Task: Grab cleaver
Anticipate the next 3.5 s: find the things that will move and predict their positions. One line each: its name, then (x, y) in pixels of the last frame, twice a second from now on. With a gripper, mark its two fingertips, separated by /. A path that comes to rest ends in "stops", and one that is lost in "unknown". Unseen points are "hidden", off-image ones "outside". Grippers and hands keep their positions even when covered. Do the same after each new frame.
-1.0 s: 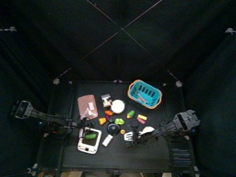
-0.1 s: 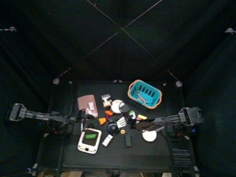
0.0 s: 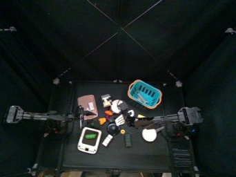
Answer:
white slotted spatula: (122, 119) (112, 110) (103, 107) (102, 106) stops
robot's left gripper: (96, 114)/(97, 122) (92, 104)/(94, 111) stops
robot's right gripper: (113, 116)/(120, 112) (104, 107)/(112, 102) (98, 105)/(105, 100) (98, 102)/(106, 97) stops

